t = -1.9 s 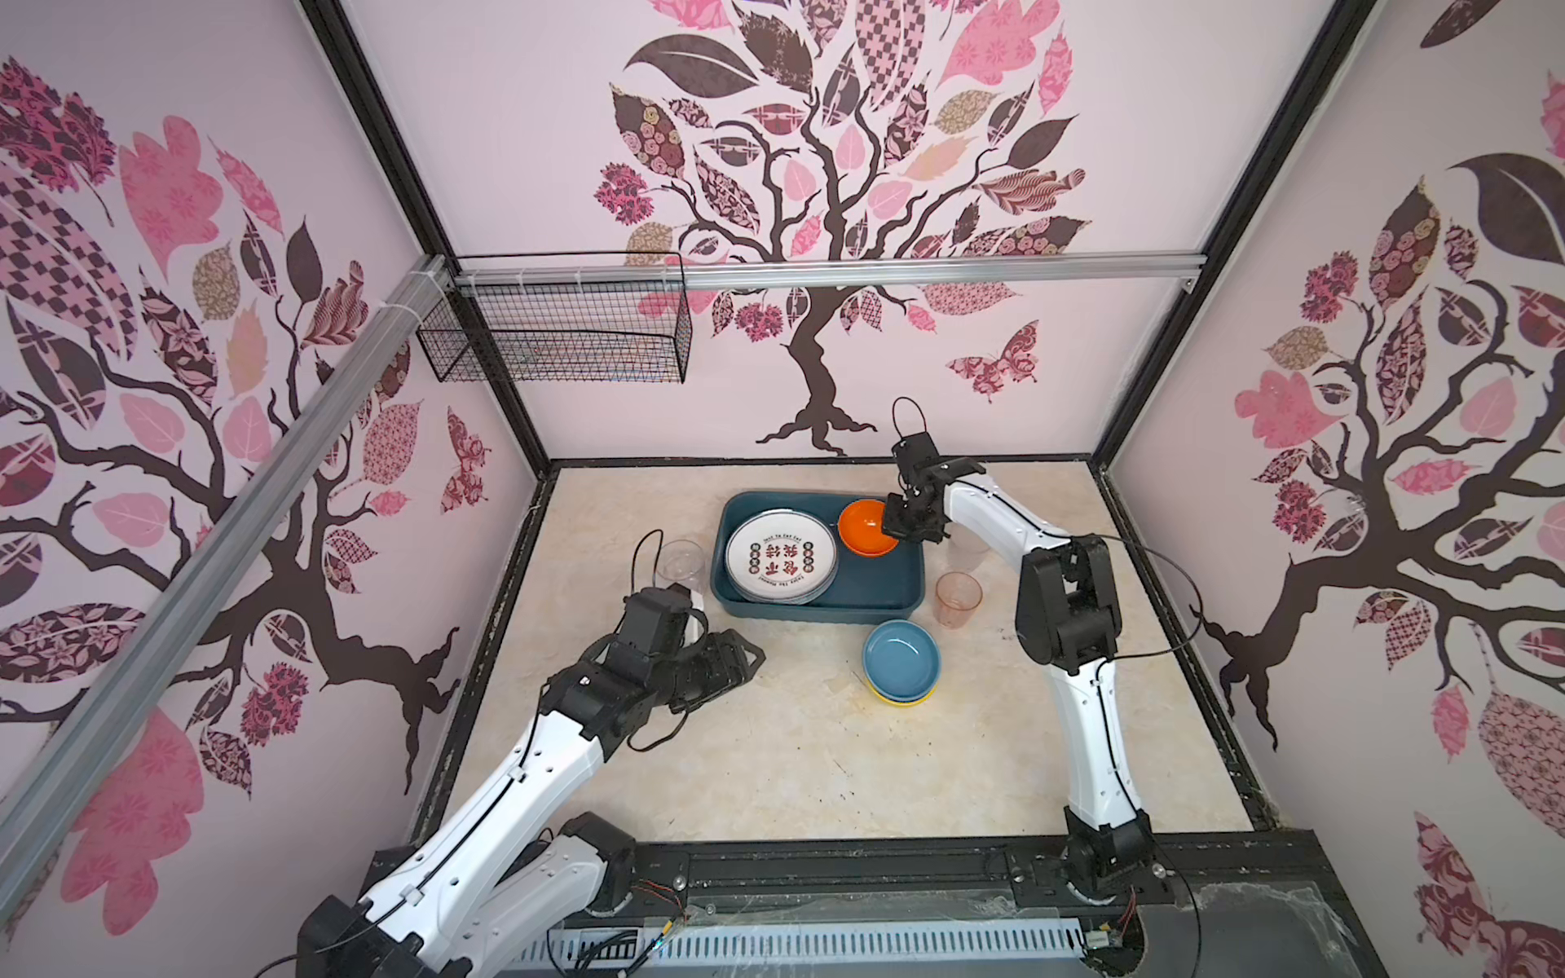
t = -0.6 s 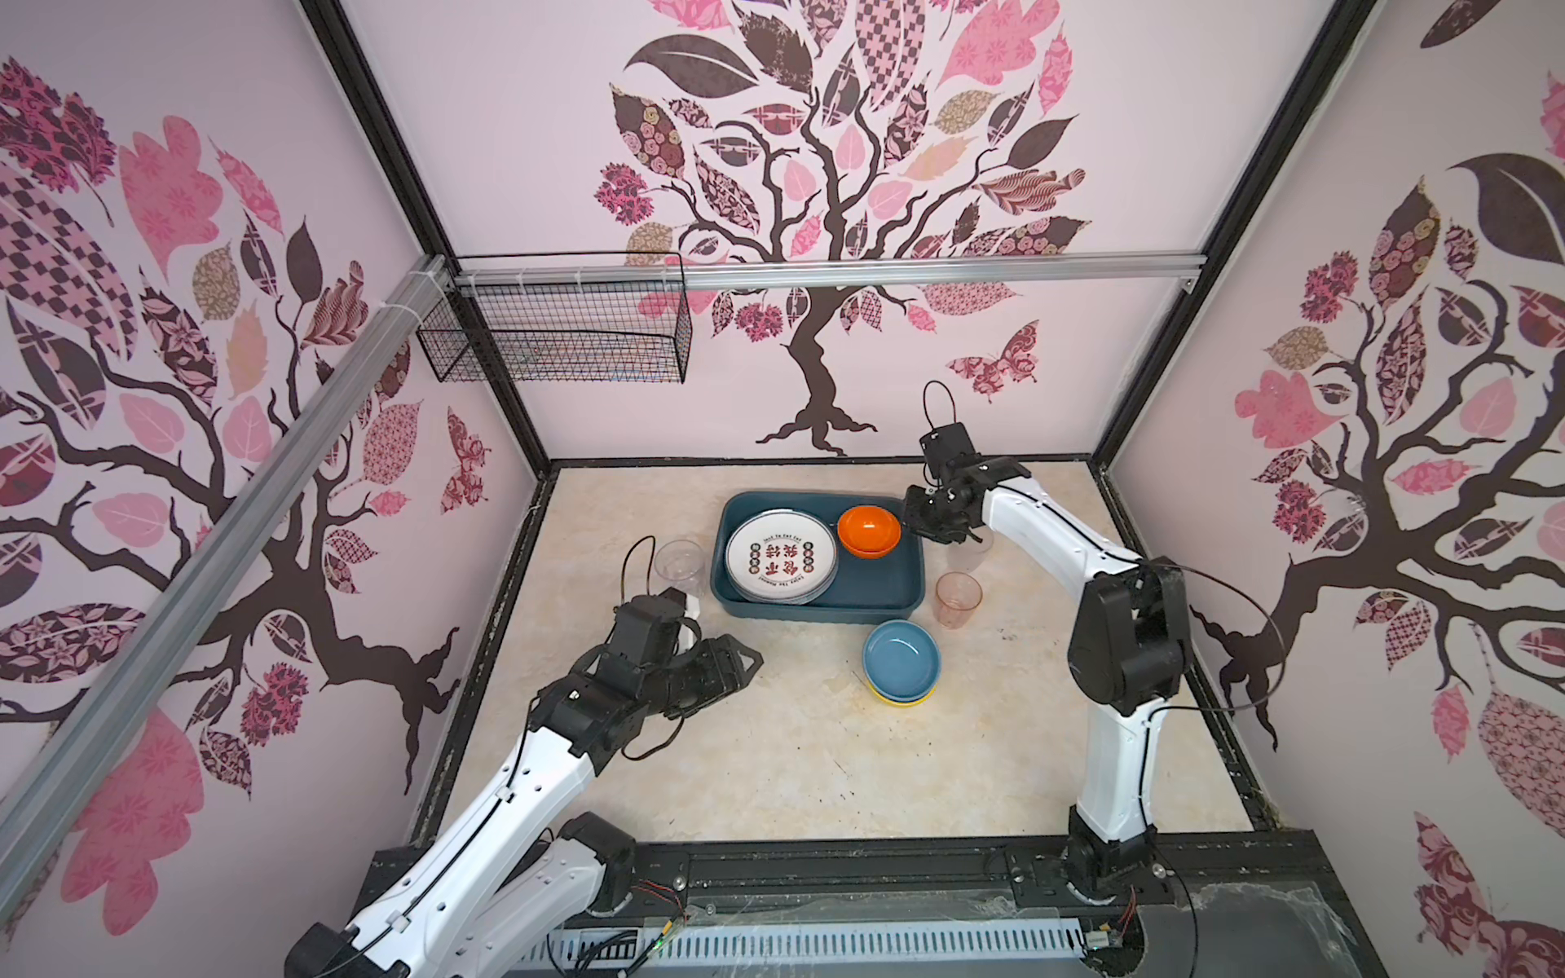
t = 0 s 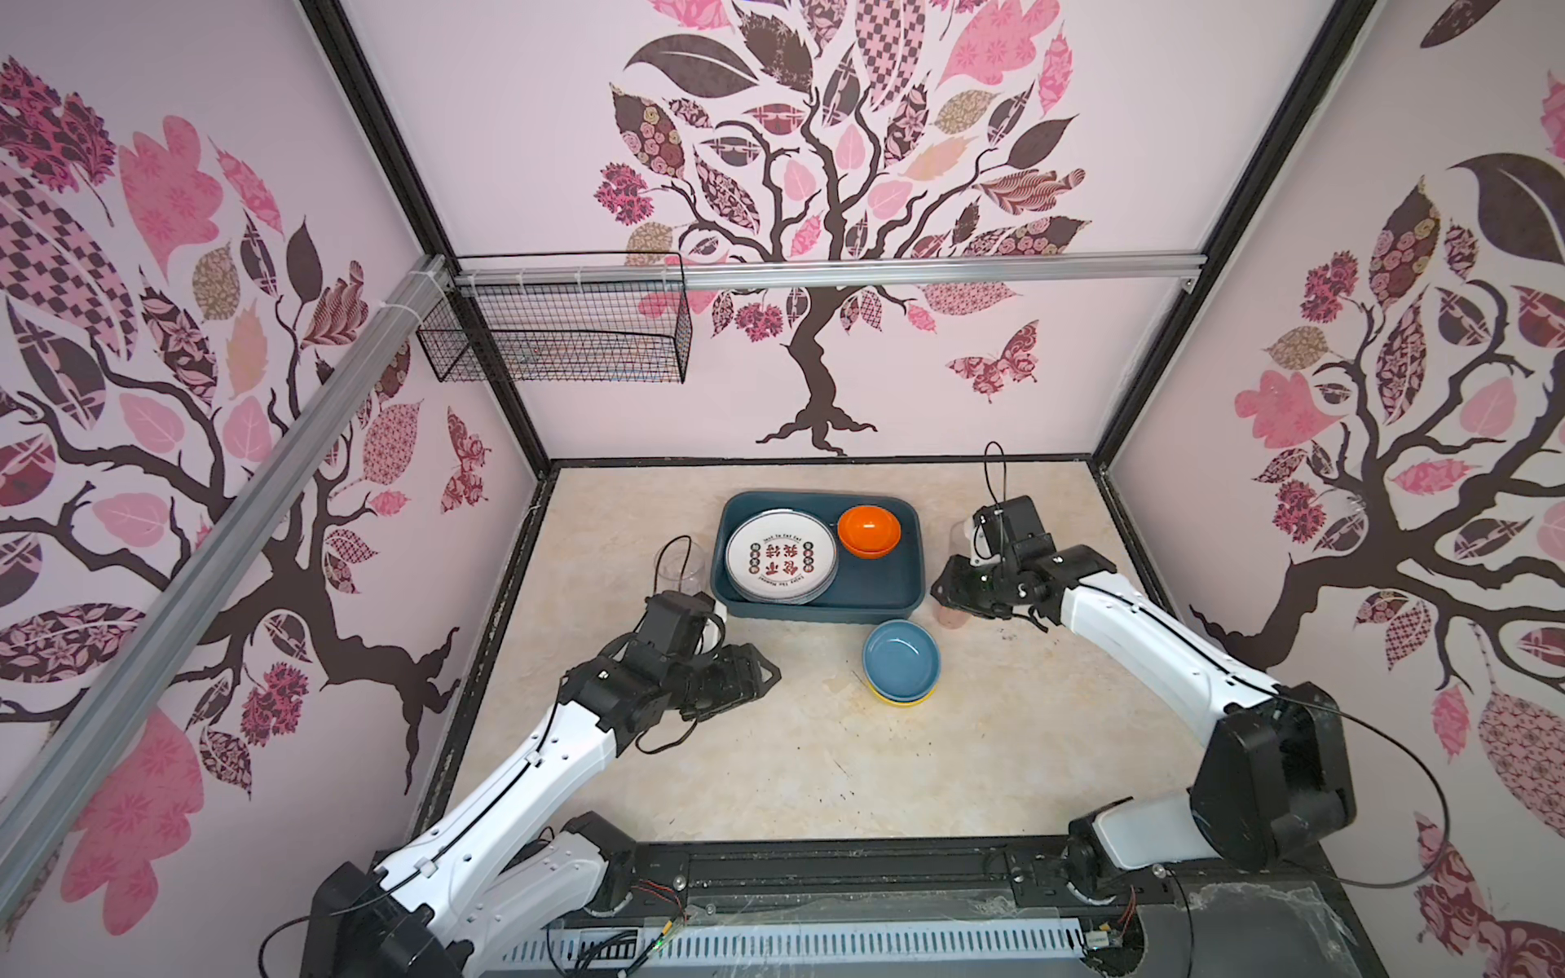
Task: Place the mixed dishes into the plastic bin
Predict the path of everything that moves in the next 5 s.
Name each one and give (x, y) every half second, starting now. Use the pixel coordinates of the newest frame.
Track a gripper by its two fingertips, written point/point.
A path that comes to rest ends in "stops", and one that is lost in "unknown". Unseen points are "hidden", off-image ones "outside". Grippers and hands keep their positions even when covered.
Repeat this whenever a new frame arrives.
blue bowl: (900, 658) (900, 658) (900, 658) (900, 658) (900, 658) (900, 658) (902, 657) (903, 641) (891, 598) (877, 549) (874, 514)
robot's left gripper: (744, 690)/(779, 676) (763, 675)/(799, 663) (786, 671)/(822, 665) (793, 672)/(828, 668) (797, 668)/(831, 664) (797, 668)/(831, 664) (796, 672)/(829, 668) (795, 670)/(829, 665) (767, 653)/(802, 645) (760, 615)/(797, 606) (763, 599)/(801, 591)
robot's right gripper: (932, 590)/(951, 597) (948, 639)/(968, 646) (940, 654)/(961, 662) (930, 655)/(946, 660) (928, 652)/(941, 657) (927, 656)/(937, 660) (933, 660)/(937, 661) (937, 651)/(940, 652) (929, 603)/(932, 603) (910, 551)/(914, 551) (909, 514)/(912, 515)

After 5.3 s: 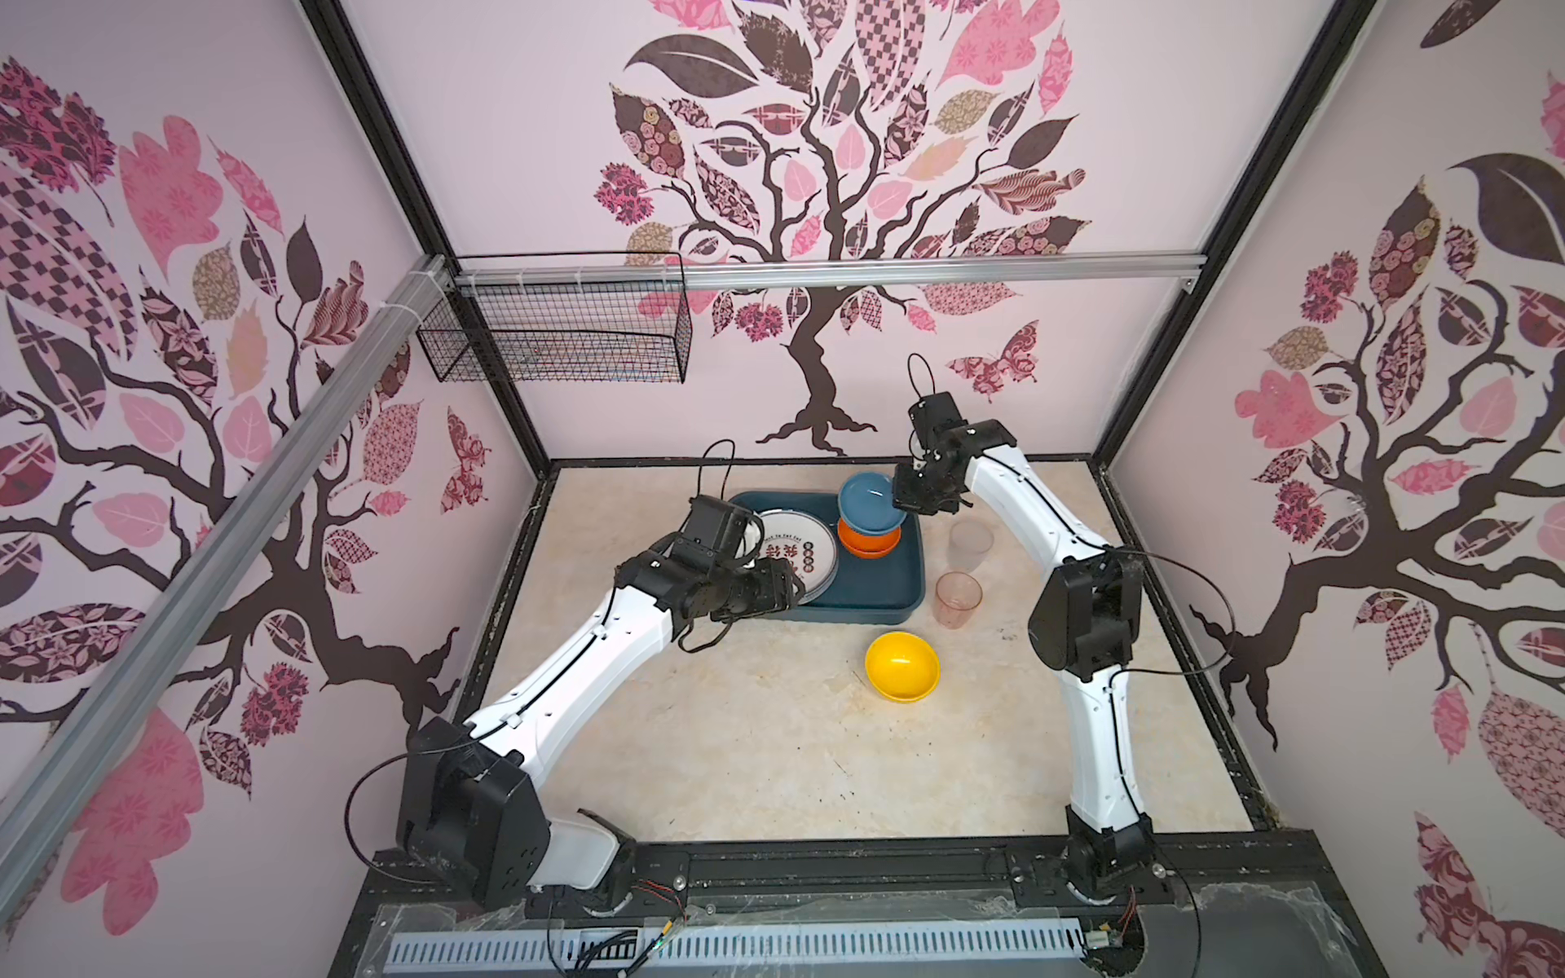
robot's left gripper: (764, 598)/(802, 589) (764, 598)/(802, 589) (764, 599)/(802, 590) (763, 603)/(801, 594) (764, 606)/(801, 596) (763, 610)/(800, 600) (774, 623)/(808, 615) (802, 659)/(835, 658) (806, 682)/(842, 687) stops
robot's right gripper: (902, 506)/(905, 507) (897, 514)/(900, 514) (898, 519)/(901, 520) (899, 518)/(902, 519) (894, 523)/(903, 524) (893, 522)/(911, 525) (914, 523)/(938, 529) (939, 599)/(965, 608) (943, 661)/(967, 674) (927, 667)/(945, 677) (923, 682)/(931, 686)

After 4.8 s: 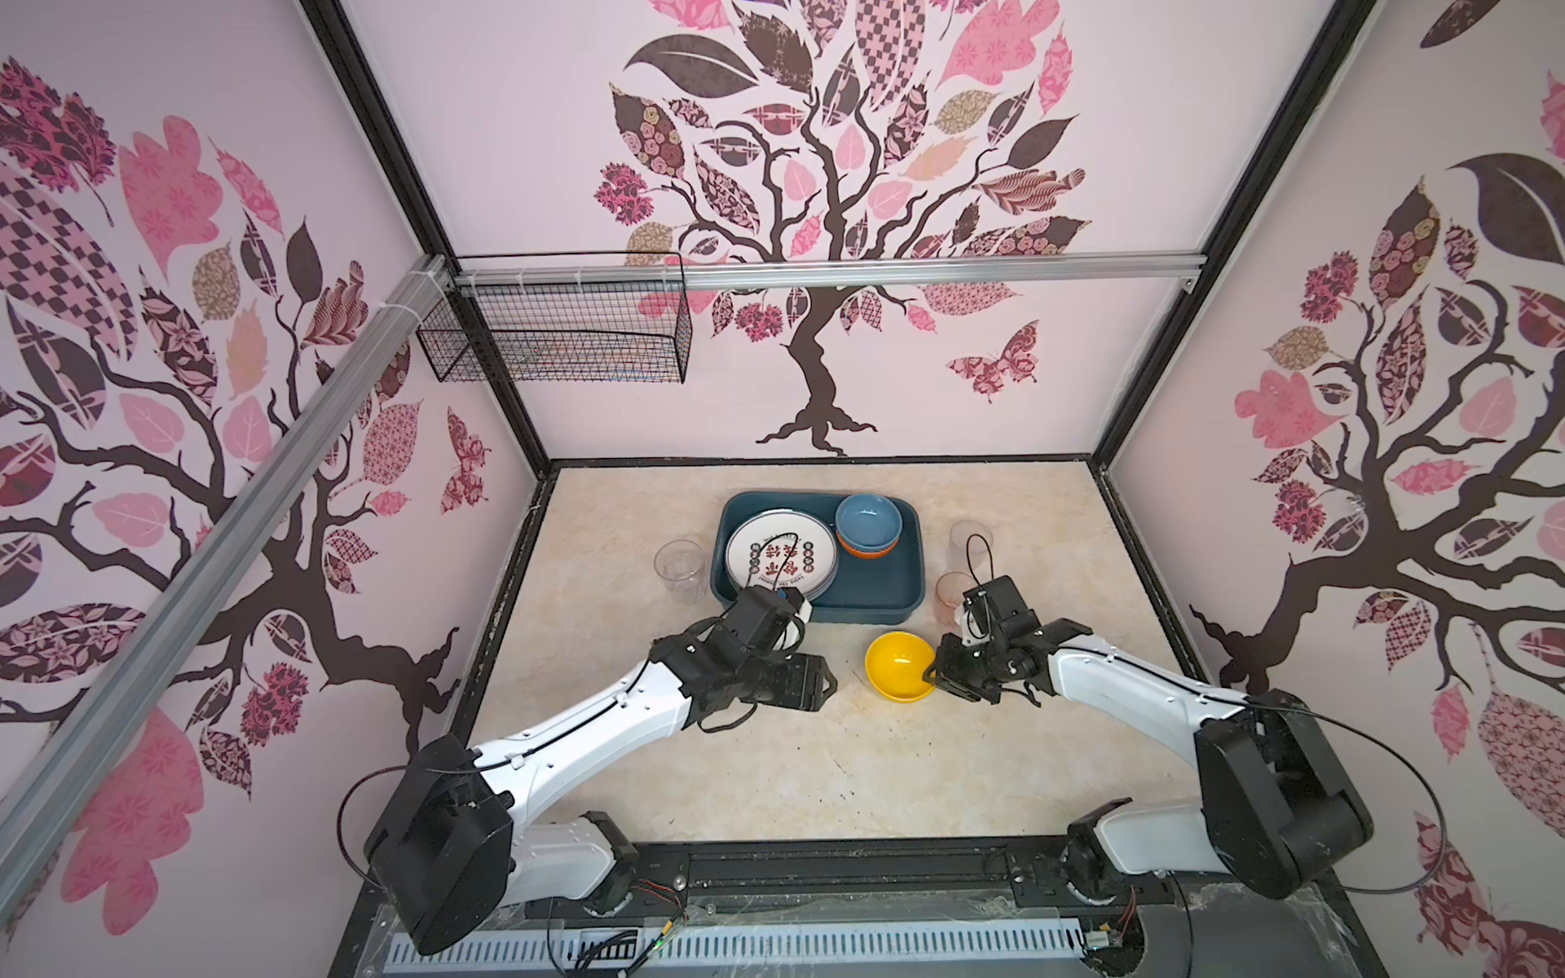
yellow bowl: (900, 665) (907, 668) (910, 660) (897, 611) (888, 555) (879, 513) stops
robot's left gripper: (799, 682)/(835, 687) (795, 676)/(832, 680) (767, 661)/(804, 658) (751, 653)/(790, 647) (749, 621)/(788, 613) (744, 622)/(783, 613) (741, 622)/(780, 613) (740, 622)/(779, 612) (737, 626)/(776, 616) (733, 625)/(771, 613) (701, 623)/(737, 605)
robot's right gripper: (923, 678)/(934, 683) (933, 691)/(937, 692) (938, 673)/(942, 674) (930, 624)/(934, 625) (912, 559)/(916, 559) (908, 518)/(912, 519) (896, 513)/(900, 513) (895, 522)/(898, 523) (892, 520)/(899, 522) (890, 517)/(905, 521) (910, 526)/(928, 531)

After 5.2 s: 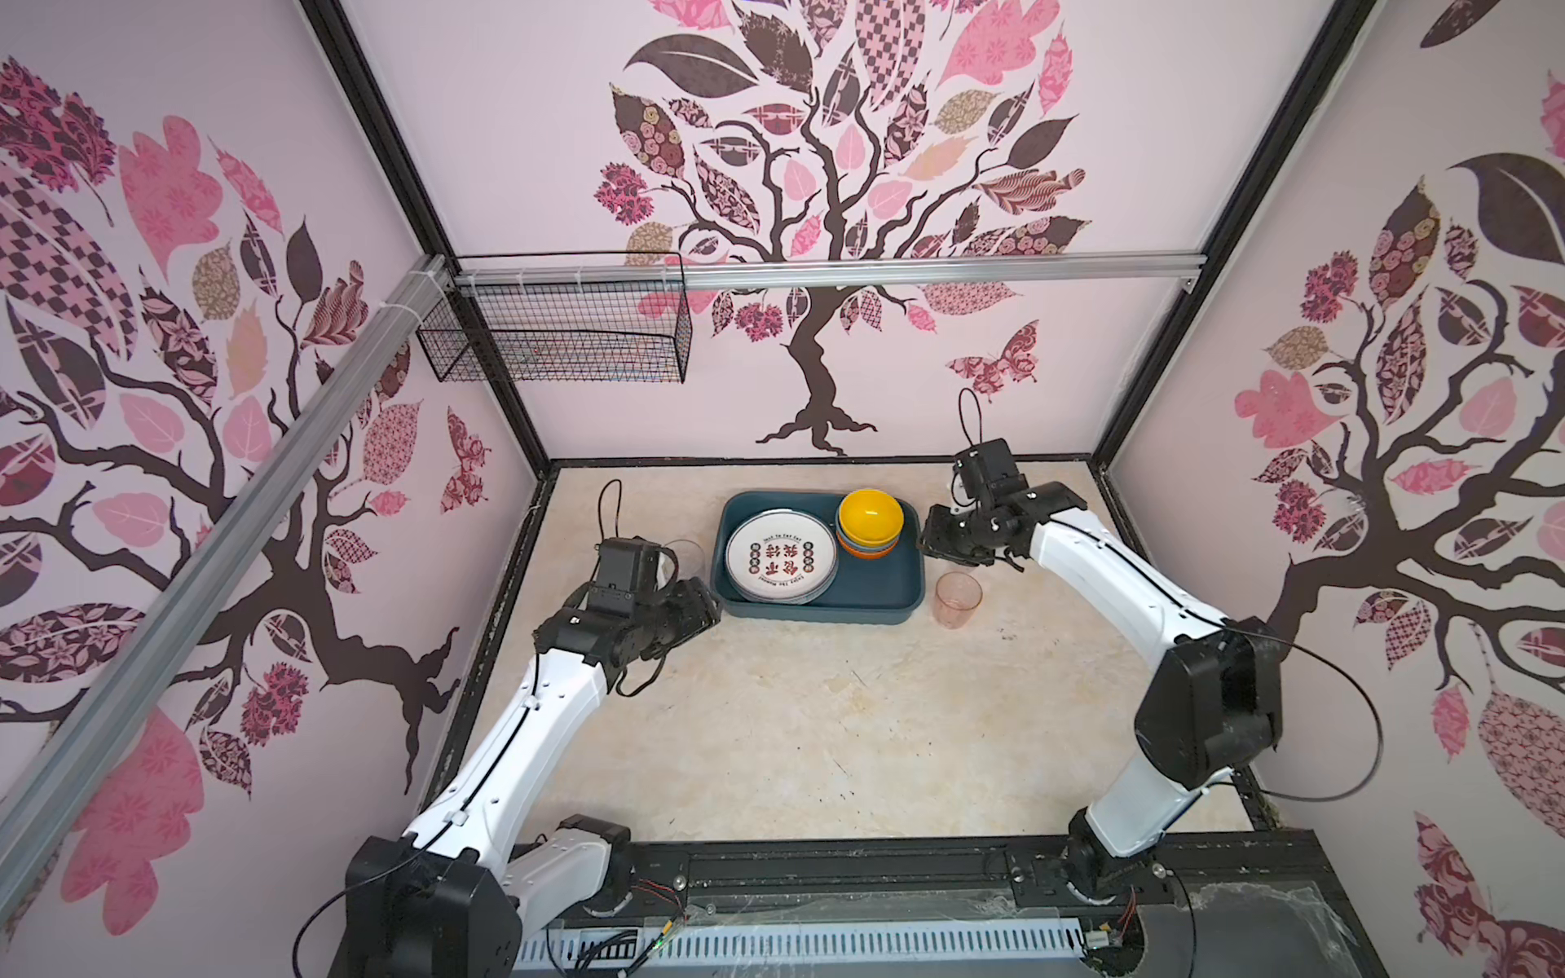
clear plastic cup: (682, 567) (682, 567) (682, 567) (682, 567) (684, 565) (676, 568) (726, 576) (781, 596) (833, 615) (848, 613) (847, 608)
robot's left gripper: (686, 623)/(720, 602) (654, 609)/(683, 582) (652, 594)/(678, 567) (659, 588)/(676, 570) (659, 583)/(662, 580) (649, 582)/(651, 580) (696, 590)/(699, 588) (762, 617)/(765, 616) (807, 625)/(810, 624) (817, 618)/(819, 617) (817, 603)/(827, 601)
robot's right gripper: (916, 544)/(936, 550) (894, 616)/(916, 619) (852, 632)/(871, 629) (865, 650)/(884, 645) (869, 657)/(888, 653) (872, 655)/(893, 651) (869, 621)/(895, 619) (860, 594)/(889, 595) (850, 598)/(880, 599) (847, 599)/(869, 599) (864, 594)/(873, 594)

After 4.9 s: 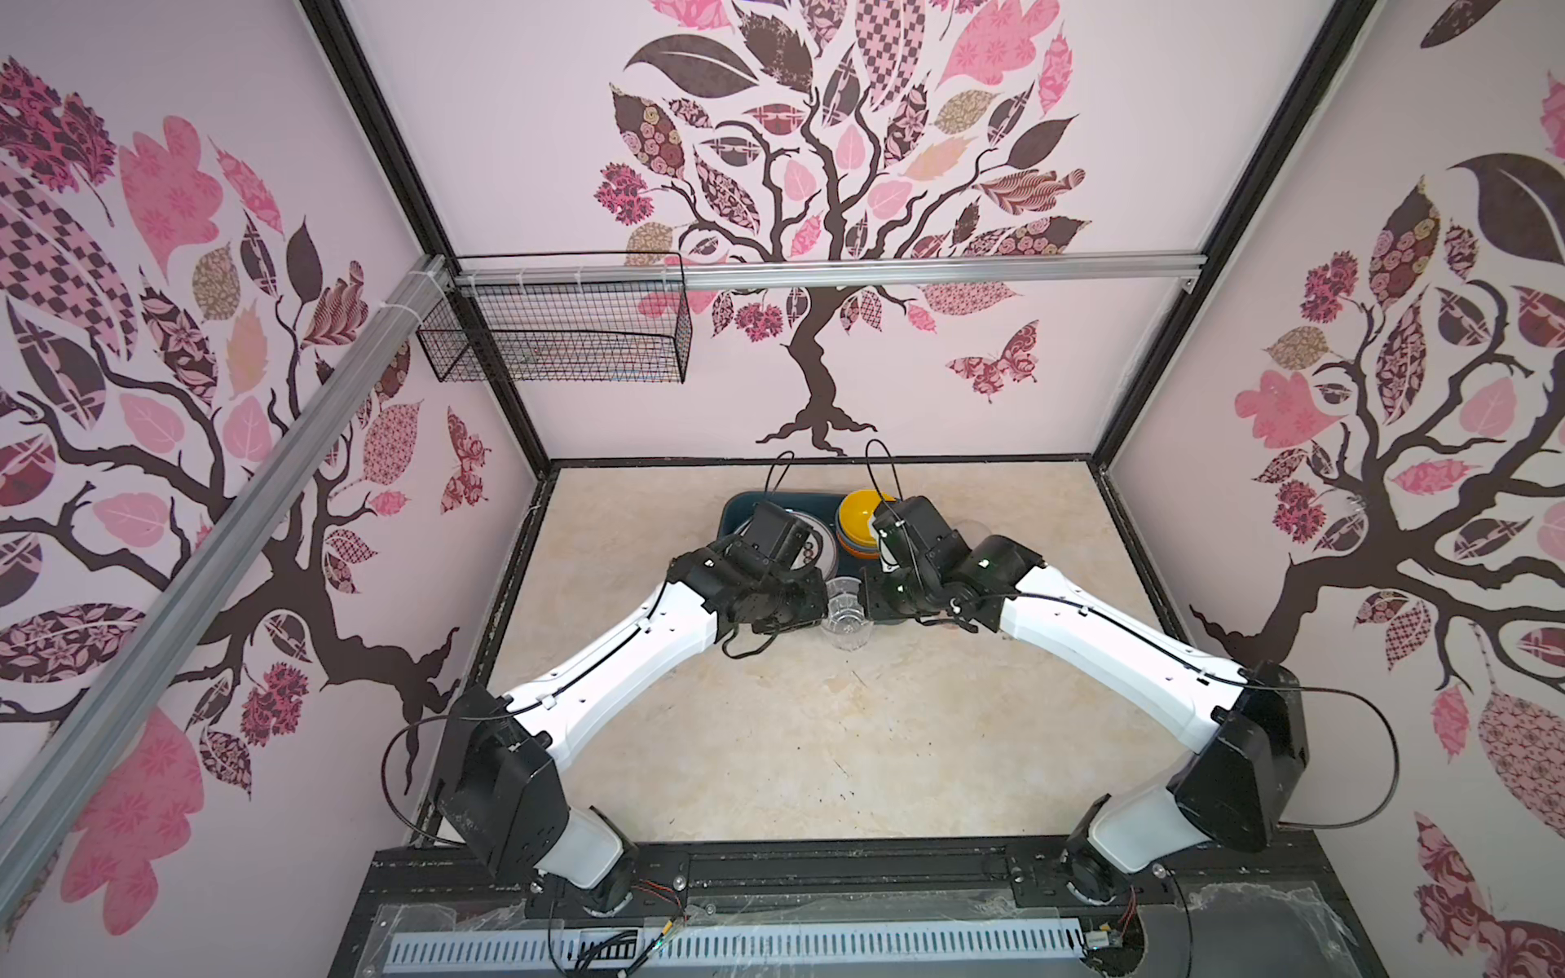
clear plastic cup: (846, 611) (849, 594) (873, 567) (879, 567) stops
robot's left gripper: (816, 608)/(824, 606) (815, 592)/(833, 587) (767, 588)/(801, 574) (755, 609)/(790, 595) (750, 619)/(786, 605) (749, 622)/(785, 607) (747, 624)/(782, 610) (743, 628)/(778, 614) (742, 631)/(777, 616) (752, 641)/(788, 627) (795, 656)/(830, 648)
robot's right gripper: (860, 597)/(871, 596) (876, 585)/(881, 585) (903, 560)/(907, 560) (908, 560)/(912, 560) (908, 560)/(912, 560) (909, 570)/(912, 571) (906, 571)/(910, 572) (903, 573)/(909, 573) (894, 564)/(914, 565) (906, 554)/(933, 557) (955, 570)/(983, 579)

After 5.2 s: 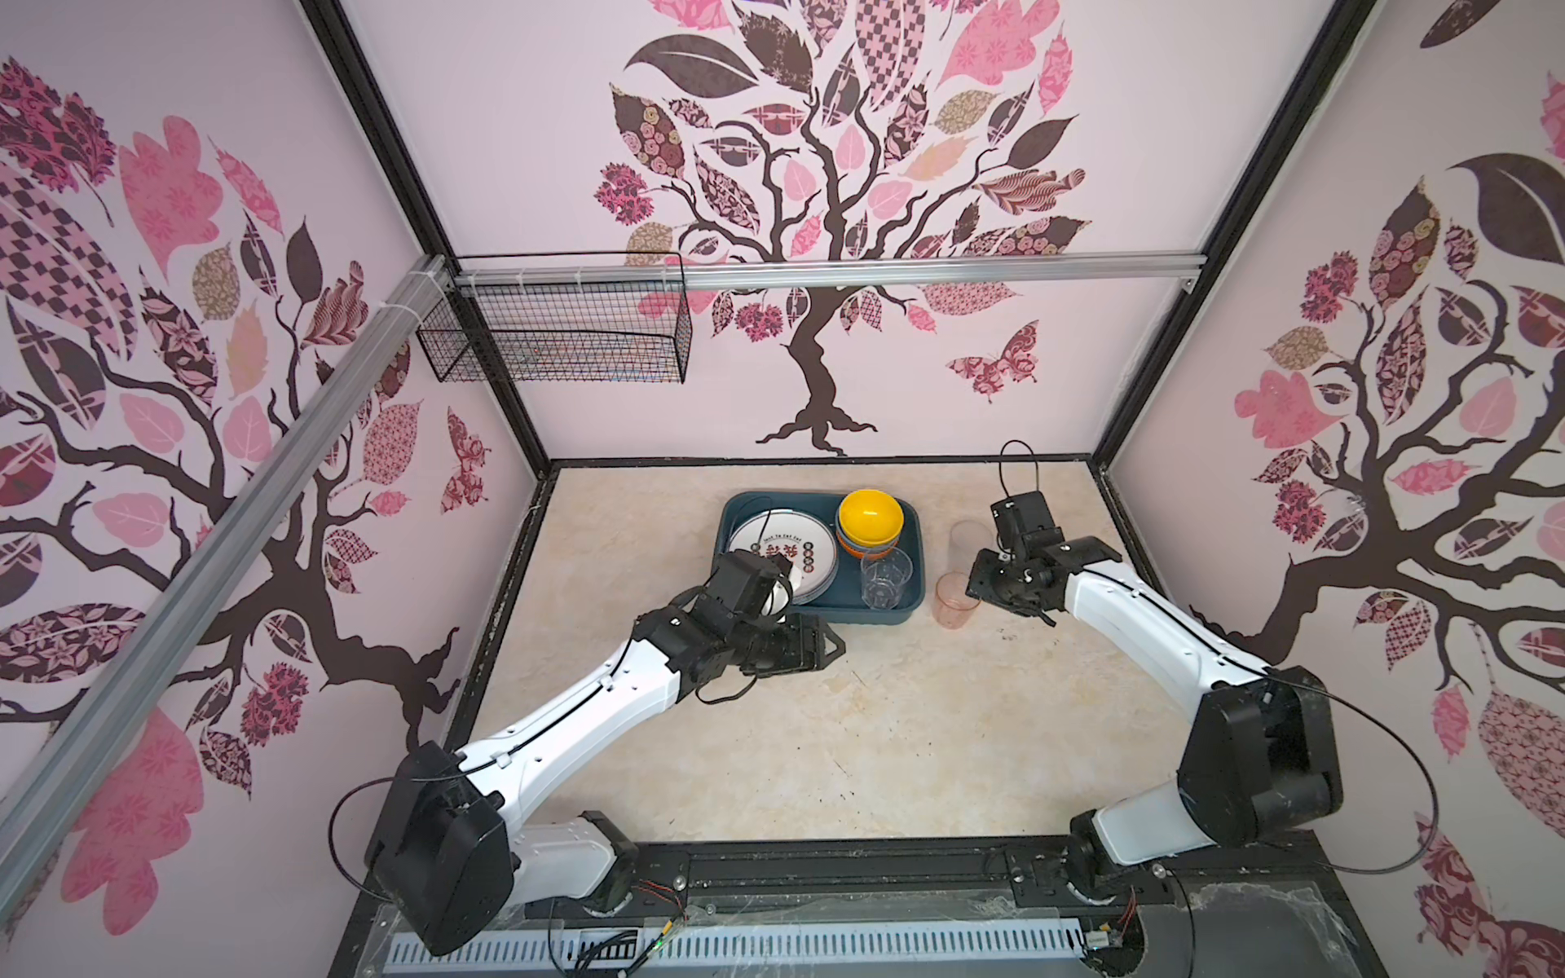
pink translucent cup: (956, 599) (956, 599) (956, 599) (957, 599) (956, 596) (946, 580) (935, 565) (922, 554) (897, 559) (889, 566) (886, 571)
robot's left gripper: (807, 654)/(843, 648) (815, 652)/(851, 646) (815, 653)/(851, 647) (813, 652)/(849, 646) (809, 646)/(845, 640) (784, 632)/(820, 623) (763, 627)/(800, 617) (745, 620)/(784, 608) (739, 623)/(778, 610) (738, 629)/(777, 615) (738, 637)/(775, 623)
robot's right gripper: (972, 583)/(1001, 594) (979, 591)/(1002, 603) (974, 599)/(988, 606) (977, 602)/(982, 605) (987, 607)/(990, 609) (997, 598)/(1000, 599) (973, 565)/(976, 566) (945, 551)/(948, 552) (921, 547)/(924, 548) (915, 554)/(918, 554) (909, 563)/(912, 563)

